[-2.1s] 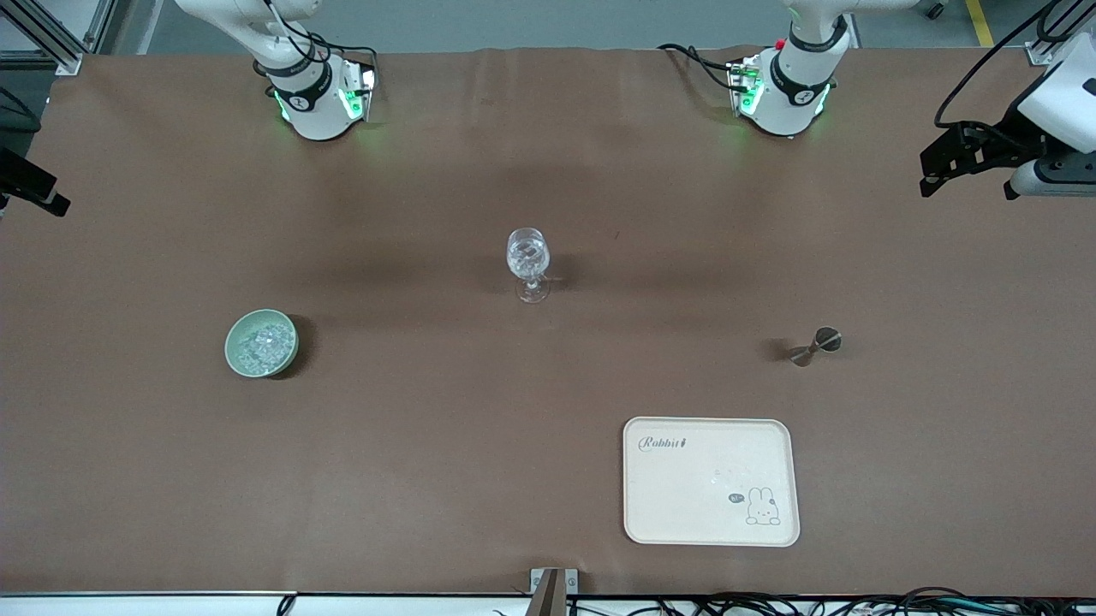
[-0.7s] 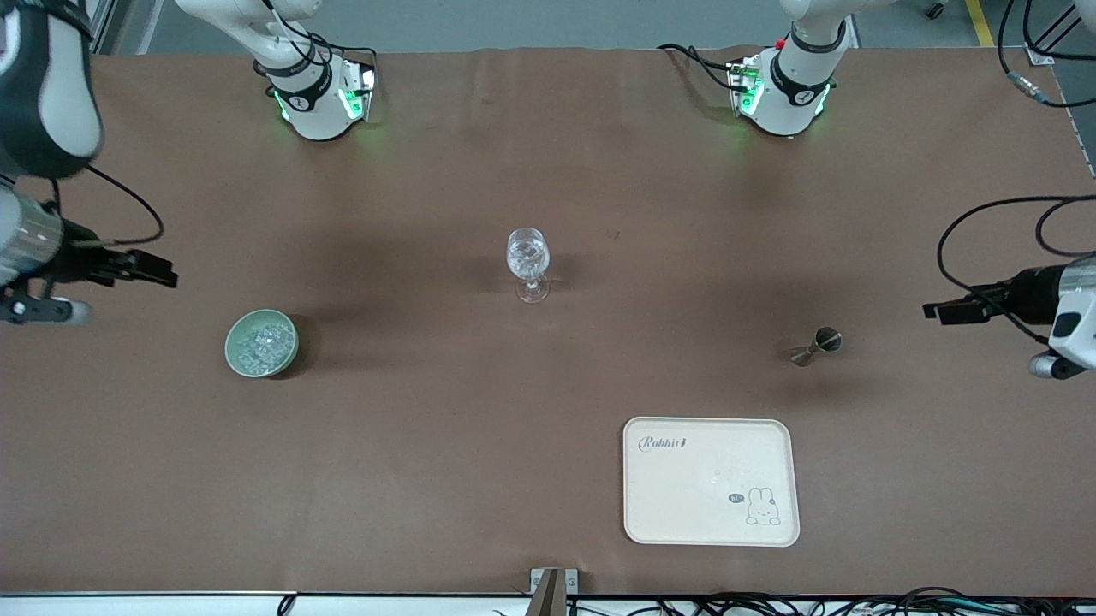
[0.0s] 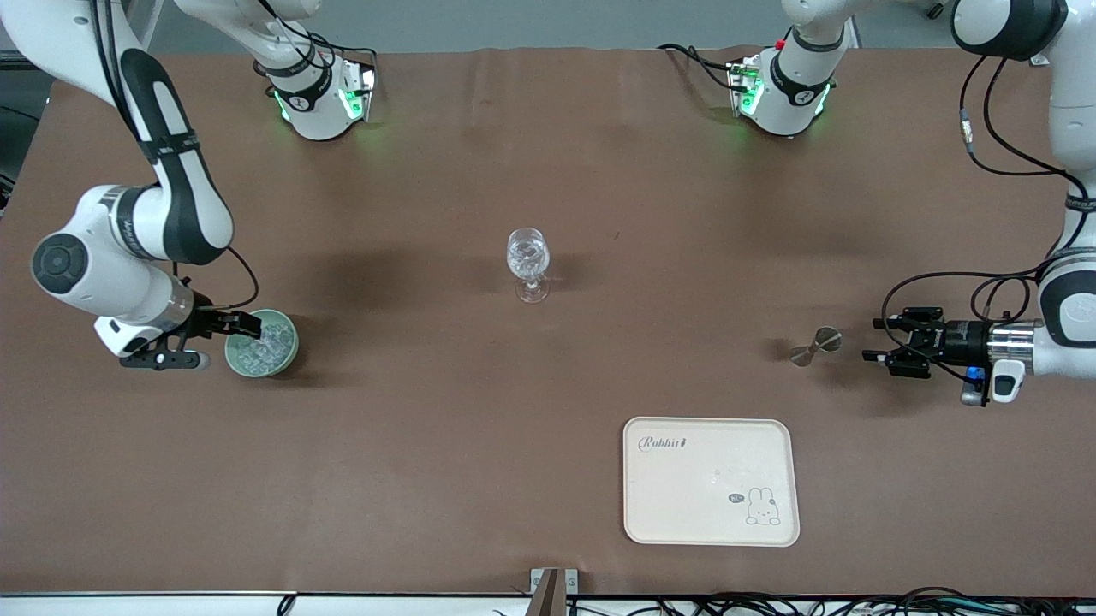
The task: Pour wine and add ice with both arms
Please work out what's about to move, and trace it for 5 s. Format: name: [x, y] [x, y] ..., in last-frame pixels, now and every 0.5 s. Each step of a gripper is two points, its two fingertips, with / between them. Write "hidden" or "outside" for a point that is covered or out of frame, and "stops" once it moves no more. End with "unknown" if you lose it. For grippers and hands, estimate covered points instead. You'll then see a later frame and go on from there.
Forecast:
steel jigger: [817, 346] [817, 346] [817, 346] [817, 346] [817, 346] [794, 338] [757, 326] [721, 314] [641, 277] [576, 253] [551, 242]
clear ice cube: [271, 337] [271, 337] [271, 337] [271, 337] [271, 337] [265, 336] [257, 335] [248, 334] [170, 324] [60, 248] [44, 233]
robot's left gripper: [864, 355]/[873, 325] [837, 369]/[838, 336] [821, 371]/[821, 340] [810, 364]/[810, 340] [806, 359]/[806, 344] [803, 356]/[803, 345] [776, 354]/[777, 344] [716, 329]/[719, 317] [635, 288]/[639, 276] [580, 265]/[583, 254] [563, 251]/[566, 240]
robot's right gripper: [211, 334]/[256, 334] [239, 338]/[272, 338] [250, 336]/[275, 336] [250, 338]/[275, 338] [252, 338]/[274, 338] [252, 337]/[272, 337] [257, 338]/[268, 338] [248, 334]/[259, 334] [155, 324]/[168, 324] [47, 240]/[63, 242] [30, 228]/[47, 229]

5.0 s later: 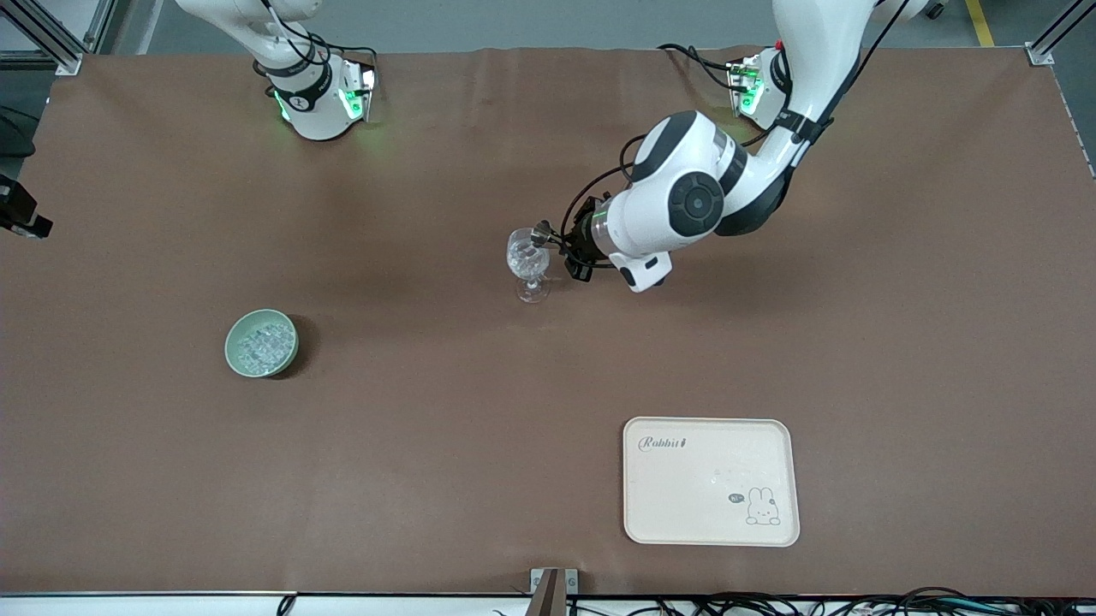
steel jigger: [550, 241] [552, 245] [556, 246] [565, 245] [568, 245] [571, 248] [571, 251] [567, 253] [568, 259] [576, 271] [633, 377]
clear ice cube: [44, 233] [44, 233] [44, 233] [44, 233] [44, 233] [44, 233] [44, 233] [44, 233] [44, 233] [44, 233] [156, 223]
robot's left gripper: [563, 251]/[566, 240] [565, 255]/[566, 244] [563, 256]/[565, 245] [568, 252]/[570, 241] [570, 253]/[572, 243] [572, 258]/[575, 248] [568, 255]/[572, 246] [564, 256]/[569, 247] [562, 261]/[567, 253] [566, 272]/[569, 262] [647, 384]/[644, 372]
robot's right gripper: [31, 228]/[47, 230] [31, 229]/[48, 230] [31, 228]/[48, 229] [30, 227]/[47, 229] [30, 227]/[47, 229] [30, 227]/[47, 229] [30, 227]/[47, 229] [30, 227]/[47, 229] [30, 227]/[46, 229] [30, 227]/[46, 229] [136, 220]/[151, 222]

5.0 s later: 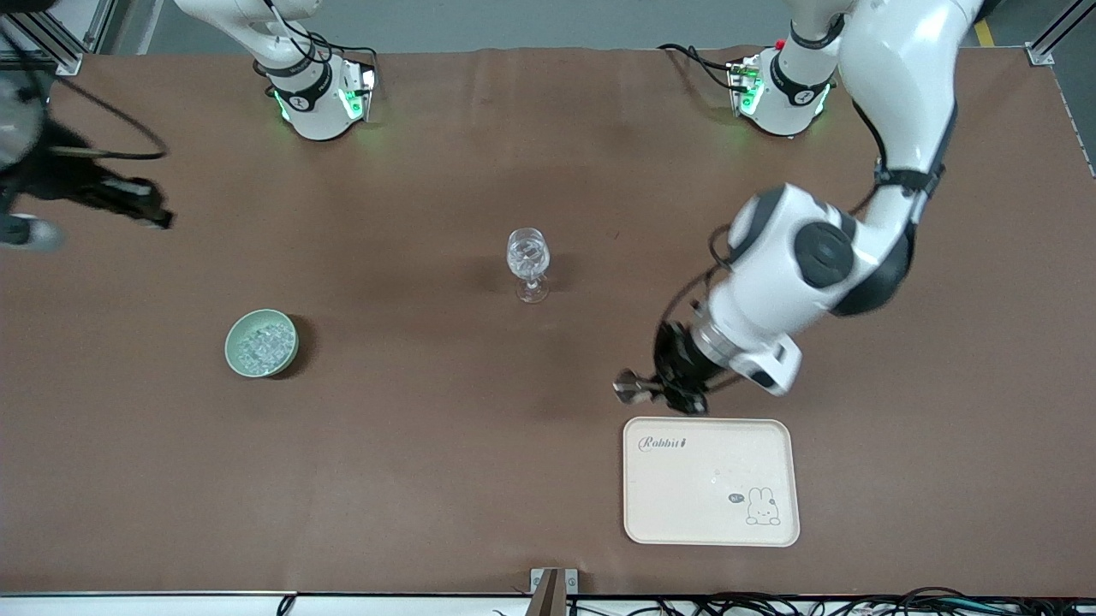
steel jigger: [639, 388] [678, 417] [717, 445] [749, 468] stops
clear ice cube: [168, 222] [296, 227] [424, 231] [535, 235] [539, 236] [539, 242] [538, 244] [538, 246] [538, 247] [537, 249] [532, 255]
robot's left gripper: [655, 397]/[651, 385] [730, 469]/[725, 457] [741, 486]/[735, 474] [746, 479]/[741, 467] [747, 475]/[740, 458] [780, 486]/[763, 436] [859, 427]/[874, 382] [884, 368]/[934, 342] [936, 295]/[1011, 282] [932, 217]/[1007, 207] [920, 194]/[991, 186]
robot's right gripper: [156, 218]/[171, 220] [350, 200]/[364, 204] [480, 215]/[492, 219] [512, 227]/[523, 232] [518, 226]/[530, 231] [516, 233]/[528, 238] [516, 237]/[527, 241] [516, 237]/[527, 242] [513, 236]/[530, 242] [503, 234]/[537, 247] [396, 244]/[449, 268]

